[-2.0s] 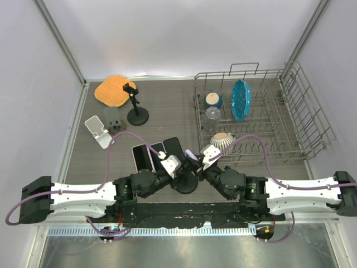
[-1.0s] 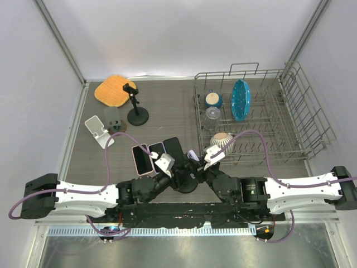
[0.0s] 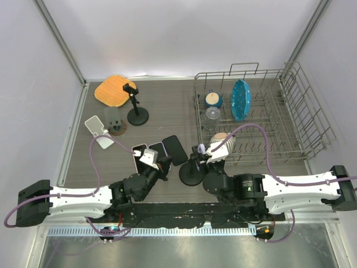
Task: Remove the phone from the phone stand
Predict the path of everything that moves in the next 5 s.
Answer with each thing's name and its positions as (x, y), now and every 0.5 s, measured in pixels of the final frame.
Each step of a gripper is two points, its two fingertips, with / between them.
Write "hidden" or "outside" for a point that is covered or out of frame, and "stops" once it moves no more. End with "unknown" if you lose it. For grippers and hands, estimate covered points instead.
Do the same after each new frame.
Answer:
phone in lavender case: (200, 157) (196, 156) (196, 157) (196, 156) (194, 158) (191, 160) (187, 162) stops
black round-base phone stand: (193, 167) (191, 168) (190, 168) (190, 168) (189, 169) (187, 172) (186, 174) (183, 176) (180, 178) (164, 148) (161, 111)
robot's left gripper: (172, 157)/(172, 157) (179, 161)/(189, 173) (181, 155)/(190, 164) (190, 159)/(192, 162) (189, 161)/(191, 163) (187, 163)/(189, 166) (188, 165)/(190, 167) (184, 165)/(187, 167) (181, 164)/(184, 166) (164, 137)/(167, 138) (158, 93)/(161, 93)
robot's right gripper: (202, 153)/(204, 152) (195, 154)/(198, 153) (193, 156)/(195, 154) (194, 155)/(196, 153) (192, 155)/(194, 154) (190, 156)/(197, 152) (189, 154)/(199, 149) (192, 156)/(205, 150) (202, 156)/(218, 149) (210, 156)/(226, 149) (207, 160)/(225, 152)

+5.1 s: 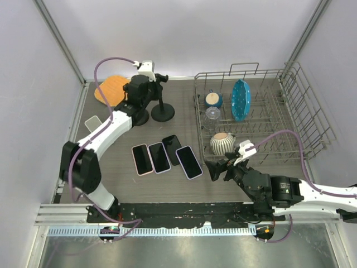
phone in lavender case: (189, 162) (189, 162) (189, 162) (189, 162) (189, 162) (189, 162) (189, 162) (185, 159) (176, 153) (145, 150) (125, 161)
black round-base phone stand: (162, 101) (162, 97) (166, 97) stops
robot's left gripper: (159, 87)/(162, 87) (160, 84)/(162, 84) (155, 85)/(168, 86) (149, 78)/(168, 77) (168, 139)/(185, 138) (176, 162)/(187, 158) (181, 166)/(190, 161) (186, 164)/(188, 163) (180, 160)/(180, 159) (133, 147)/(134, 146) (121, 160)/(122, 160)
robot's right gripper: (206, 161)/(225, 153) (208, 161)/(226, 152) (208, 161)/(226, 153) (224, 152)/(243, 146) (234, 146)/(255, 141) (236, 146)/(256, 142) (237, 146)/(257, 142) (237, 146)/(257, 143) stops

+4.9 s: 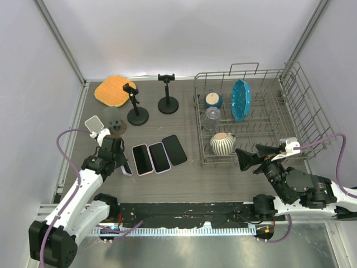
robot's left gripper: (120, 159)/(121, 159) (125, 159)/(125, 159) (125, 161)/(125, 161) (119, 163)/(127, 160) (116, 166)/(131, 158) (116, 159)/(134, 151) (104, 140)/(125, 136) (70, 148)/(92, 144) (44, 158)/(65, 150) (38, 157)/(59, 146) unknown
robot's right gripper: (237, 149)/(255, 144) (236, 150)/(254, 145) (236, 150)/(254, 145) (236, 150)/(254, 145) (236, 150)/(254, 145) (237, 150)/(255, 145) (188, 148)/(211, 137) (176, 115)/(196, 111) (275, 101)/(295, 110) (312, 131)/(333, 144) unknown

